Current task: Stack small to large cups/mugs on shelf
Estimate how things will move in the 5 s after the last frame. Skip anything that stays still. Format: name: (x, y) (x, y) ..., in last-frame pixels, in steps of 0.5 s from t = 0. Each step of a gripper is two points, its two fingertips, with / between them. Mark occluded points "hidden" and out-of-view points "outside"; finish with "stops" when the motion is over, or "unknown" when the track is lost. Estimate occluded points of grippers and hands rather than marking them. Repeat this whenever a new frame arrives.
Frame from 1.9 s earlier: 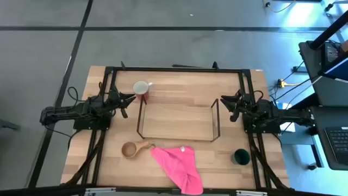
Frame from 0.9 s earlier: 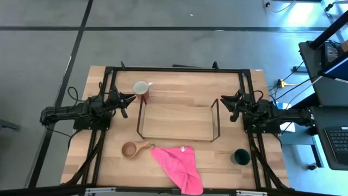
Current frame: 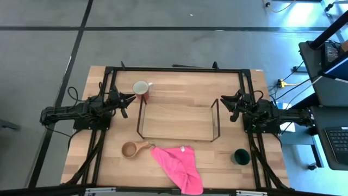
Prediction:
robot's left gripper: (135, 95)/(136, 97) (135, 95)/(136, 97) (135, 95)/(136, 97) (135, 95)/(136, 97) (134, 92)/(134, 92) (128, 84)/(128, 84) (125, 81)/(124, 81) (132, 70)/(133, 72) (129, 67)/(131, 68) (128, 77)/(130, 78) (133, 78)/(135, 79)

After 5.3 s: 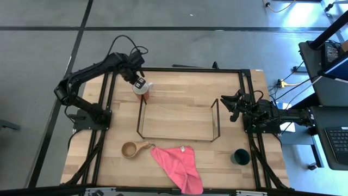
red and white mug: (142, 90) (142, 90) (142, 90) (142, 90) (142, 90) (142, 90) (143, 90) (143, 85) (148, 80) (158, 83) (161, 93)
robot's left gripper: (133, 80)/(135, 81) (134, 80)/(136, 81) (133, 78)/(136, 80) (131, 83)/(136, 86) (133, 83)/(137, 86) (135, 84)/(137, 85) (136, 84)/(137, 84) (137, 78)/(137, 78) (141, 75)/(141, 75) (149, 75)/(149, 75) (154, 87)/(154, 87)

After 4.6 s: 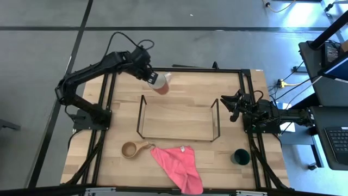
red and white mug: (160, 84) (162, 96) (160, 105) (162, 112) (158, 113) (156, 111) (154, 114) stops
robot's left gripper: (152, 78)/(152, 78) (155, 90)/(155, 90) (151, 100)/(151, 100) (154, 106)/(154, 106) (154, 102)/(154, 102) (156, 100)/(156, 100) (154, 105)/(154, 105) stops

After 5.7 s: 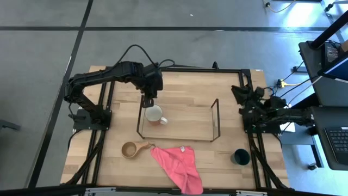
robot's left gripper: (157, 95)/(157, 97) (152, 91)/(152, 94) (146, 86)/(147, 88) (130, 95)/(132, 95) (126, 92)/(128, 93) (129, 89)/(131, 90) (131, 92)/(132, 92) (129, 97)/(131, 97) (129, 97)/(131, 98) (130, 105)/(132, 105) (130, 107)/(131, 107)
robot's right gripper: (232, 88)/(232, 86) (220, 71)/(223, 69) (188, 76)/(190, 73) (187, 69)/(190, 68) (184, 64)/(187, 63) (184, 63)/(187, 62) (184, 63)/(187, 62) (184, 62)/(187, 62) (169, 69)/(169, 68) (165, 70)/(166, 68) (170, 83)/(170, 82)

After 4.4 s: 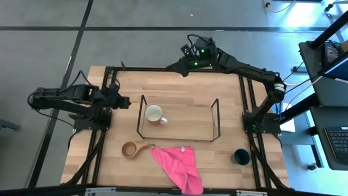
robot's left gripper: (129, 104)/(131, 104) (130, 107)/(131, 107) (128, 107)/(129, 107) (133, 113)/(134, 112) (134, 114)/(135, 114) (137, 113)/(138, 112) (141, 115)/(142, 115) (141, 113)/(142, 113) (143, 113)/(143, 113) (143, 112)/(143, 111) (143, 110)/(143, 110)
robot's right gripper: (166, 69)/(166, 68) (169, 81)/(170, 80) (171, 90)/(171, 87) (178, 97)/(180, 94) (174, 100)/(176, 97) (168, 101)/(170, 99) (168, 104)/(170, 102) (169, 107)/(172, 105) (169, 110)/(171, 109) (168, 111)/(168, 110) (168, 110)/(168, 110)

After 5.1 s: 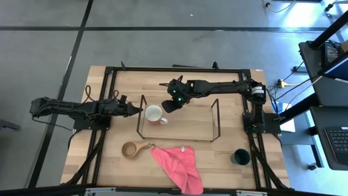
robot's left gripper: (143, 110)/(143, 110) (144, 110)/(144, 110) (145, 109)/(145, 109) (146, 111)/(146, 111) (148, 112)/(148, 112) (152, 111)/(152, 111) (154, 110)/(154, 110) (151, 111)/(151, 111) (149, 110)/(150, 110) (147, 114)/(147, 114) (147, 114)/(147, 114)
robot's right gripper: (168, 110)/(168, 110) (168, 111)/(168, 111) (167, 116)/(167, 116) (165, 118)/(165, 118) (164, 122)/(164, 122) (160, 125)/(160, 125) (161, 124)/(161, 124) (161, 124)/(161, 123) (161, 124)/(161, 124) (163, 122)/(163, 122) (163, 121)/(163, 120)

